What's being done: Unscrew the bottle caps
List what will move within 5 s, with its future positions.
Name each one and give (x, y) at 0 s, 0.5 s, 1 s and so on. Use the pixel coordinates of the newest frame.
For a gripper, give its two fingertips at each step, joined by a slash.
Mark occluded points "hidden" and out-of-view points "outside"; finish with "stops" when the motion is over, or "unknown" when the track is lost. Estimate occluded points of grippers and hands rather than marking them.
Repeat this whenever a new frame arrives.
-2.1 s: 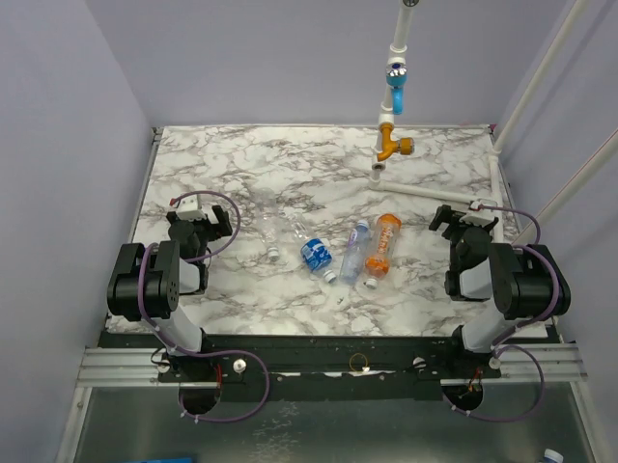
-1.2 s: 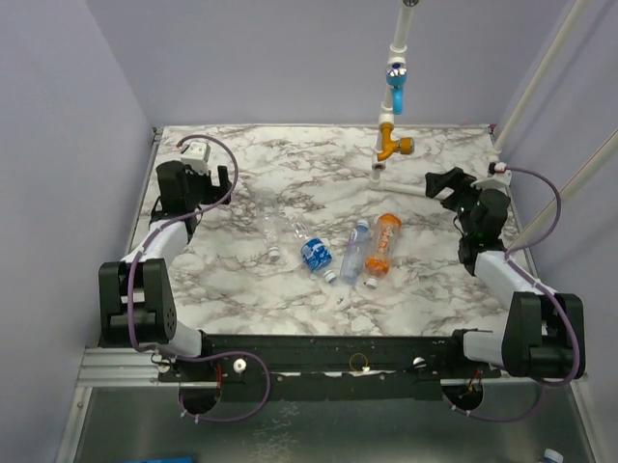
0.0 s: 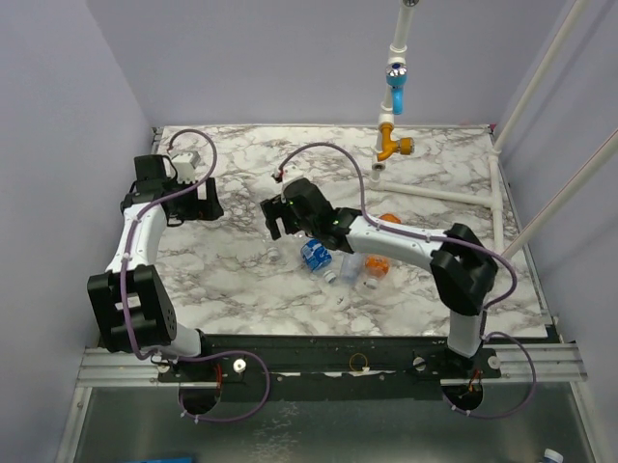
clear unlabeled bottle: (267, 222) (267, 222) (270, 226) (267, 218) (260, 202) (253, 199) (250, 201) (251, 203) (255, 203) (252, 198) (253, 194)
white bottle cap: (273, 254) (273, 254) (279, 256) (290, 250) (298, 236) (295, 232) (292, 233) hidden hidden hidden hidden
robot's left gripper: (194, 210)/(222, 211) (183, 210)/(212, 206) (189, 201)/(216, 200) (199, 181)/(225, 205) (223, 186)/(233, 222) (255, 198)/(253, 224) (262, 195)/(258, 220) (259, 196)/(257, 209) (252, 196)/(258, 215) (253, 193)/(263, 208) (255, 191)/(266, 206)
robot's right gripper: (268, 223)/(294, 210) (254, 231)/(278, 217) (262, 239)/(278, 229) (258, 222)/(274, 210) (263, 224)/(274, 211) (257, 229)/(265, 215) (255, 231)/(263, 219) (252, 231)/(268, 211) (267, 175)/(292, 151) (261, 170)/(284, 156) (256, 159)/(266, 154)

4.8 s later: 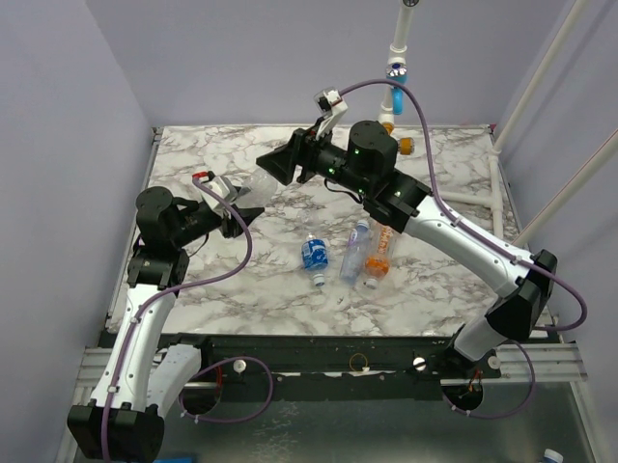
clear unlabeled bottle: (251, 195) (255, 193) (255, 212) (256, 214) (257, 213) (257, 205) (258, 203) (265, 216) (268, 215) (260, 193) (256, 193)
robot's left gripper: (254, 191)/(264, 206) (253, 182)/(275, 210) (266, 182)/(281, 208) (270, 196)/(283, 220) (273, 201)/(279, 211) (267, 184)/(276, 193) (268, 183)/(277, 192) (283, 193)/(287, 205) (287, 202)/(287, 215) (269, 170)/(278, 182) (268, 172)/(277, 183)
robot's right gripper: (257, 160)/(273, 151) (258, 157)/(265, 154) (259, 173)/(266, 168) (256, 176)/(262, 171) (249, 168)/(271, 153) (249, 151)/(268, 143) (250, 150)/(258, 147) (262, 164)/(267, 157) (262, 179)/(271, 152) (256, 136)/(280, 121) (253, 146)/(263, 140)

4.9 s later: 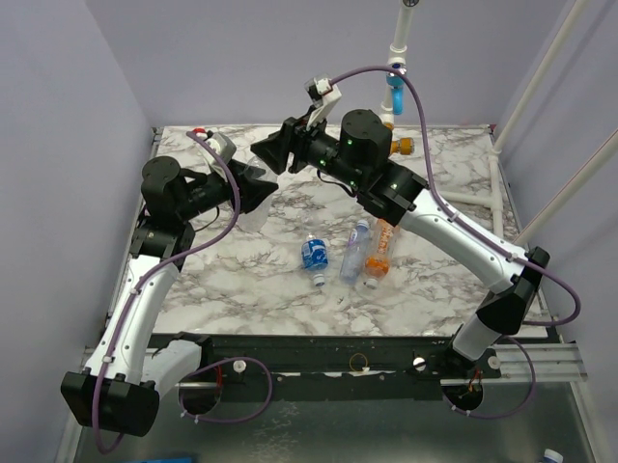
clear unlabeled bottle: (256, 192) (259, 199) (270, 223) (266, 202) (263, 195) (261, 194) (269, 214) (270, 213) (267, 203) (266, 203) (272, 224)
white bottle cap: hidden hidden (281, 173) hidden hidden (265, 141) (277, 164) hidden hidden hidden (283, 180)
robot's left gripper: (267, 172)/(277, 183) (272, 178)/(281, 189) (288, 204)/(289, 218) (280, 177)/(287, 189) (271, 169)/(281, 178) (272, 171)/(282, 181) (288, 198)/(291, 211) (290, 200)/(292, 212) (278, 179)/(286, 190) (277, 181)/(285, 192) (291, 206)/(292, 220)
robot's right gripper: (251, 147)/(267, 138) (257, 151)/(264, 146) (270, 181)/(272, 169) (266, 137)/(289, 120) (254, 144)/(270, 135) (254, 148)/(262, 142) (266, 177)/(269, 167) (260, 175)/(271, 146) (251, 153)/(269, 140) (256, 154)/(264, 148) (265, 183)/(268, 172)

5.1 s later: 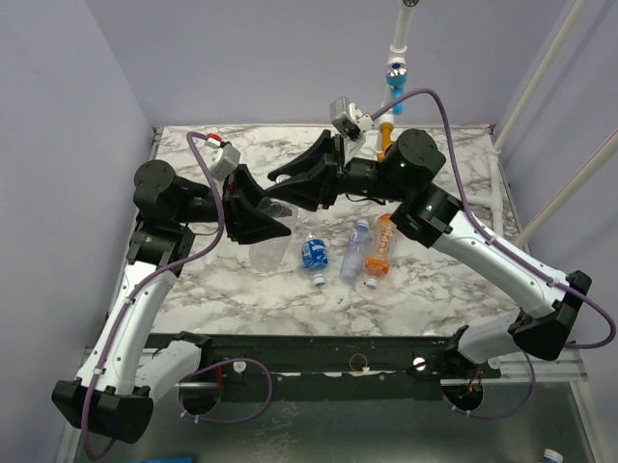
clear unlabeled bottle: (273, 230) (271, 216) (265, 202) (265, 202) (275, 232) (275, 236) (274, 227) (271, 225) (270, 227) stops
bottle with orange label: (381, 249) (381, 249) (381, 249) (381, 249) (381, 249) (381, 249) (381, 249) (381, 249) (378, 247) (371, 244) (369, 244)
robot's left gripper: (292, 212)/(291, 226) (292, 204)/(294, 217) (278, 181)/(287, 192) (278, 181)/(287, 193) (295, 215)/(295, 228) (295, 220)/(293, 233) (291, 211)/(294, 224) (286, 209)/(291, 223) (286, 213)/(291, 227) stops
robot's right gripper: (266, 191)/(267, 179) (262, 184)/(278, 148) (254, 154)/(275, 137) (259, 152)/(267, 146) (275, 188)/(277, 176) (278, 191)/(278, 178) (334, 171)/(343, 165) (391, 228)/(399, 229) (394, 250)/(402, 251) (389, 248)/(398, 249) (387, 250)/(400, 254)

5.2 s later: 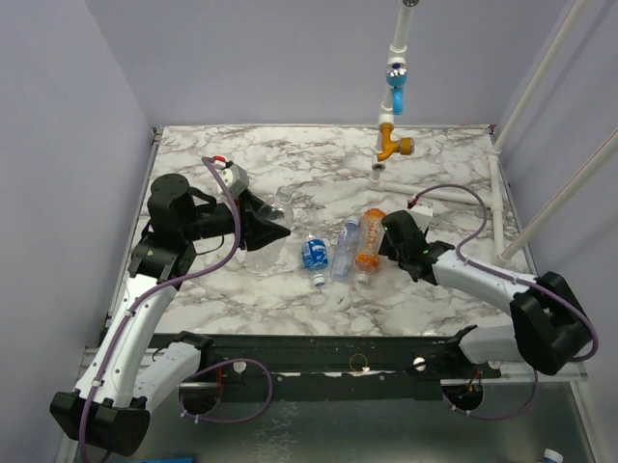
clear unlabeled bottle: (269, 230) (269, 230) (269, 230) (270, 229) (271, 218) (275, 188) (281, 183) stops
robot's left gripper: (286, 216)/(290, 229) (286, 216)/(290, 229) (286, 216)/(291, 229) (286, 215)/(291, 228) (275, 205)/(291, 234) (243, 208)/(271, 232) (246, 219)/(272, 242) (250, 219)/(275, 243) (253, 219)/(277, 244) (254, 218)/(277, 243) (258, 213)/(281, 237)
robot's right gripper: (386, 242)/(403, 247) (349, 183)/(375, 180) (291, 191)/(303, 171) (268, 199)/(276, 185) (269, 186)/(274, 181) (268, 156)/(274, 151) (269, 156)/(275, 152) (270, 162)/(278, 157) (260, 169)/(287, 151) (260, 160)/(289, 141) (292, 225)/(321, 213)

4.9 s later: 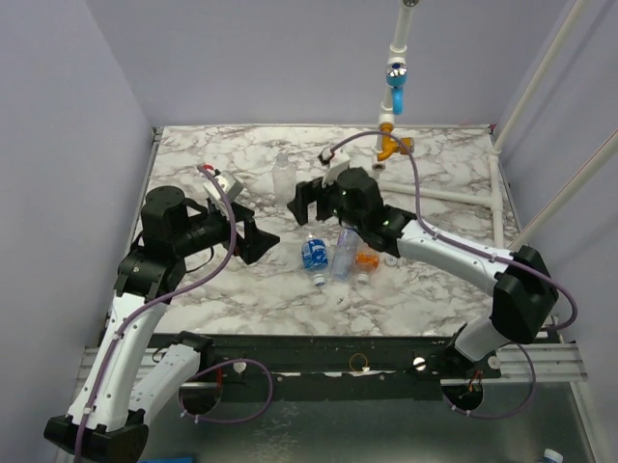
bottle with blue label: (313, 247) (313, 247) (309, 249) (292, 238) (273, 228) (266, 237) (260, 244) (258, 250) (255, 251) (247, 216) (243, 193)
bottle with orange label: (369, 244) (369, 244) (388, 248) (387, 248) (377, 246) stops
robot's left gripper: (257, 213)/(280, 237) (263, 212)/(283, 238) (266, 212)/(285, 239) (262, 210)/(279, 246) (253, 223)/(260, 261) (262, 233)/(257, 257) (263, 231)/(254, 254) (263, 232)/(254, 249) (259, 229)/(254, 246) (242, 197)/(255, 219) (244, 183)/(262, 201)
robot's right gripper: (289, 205)/(318, 192) (297, 250)/(325, 239) (301, 257)/(321, 249) (288, 251)/(303, 240) (272, 242)/(282, 228) (270, 255)/(277, 241) (264, 260)/(271, 246) (258, 266)/(264, 251) (252, 251)/(268, 226) (263, 186)/(290, 161) (254, 164)/(279, 147)

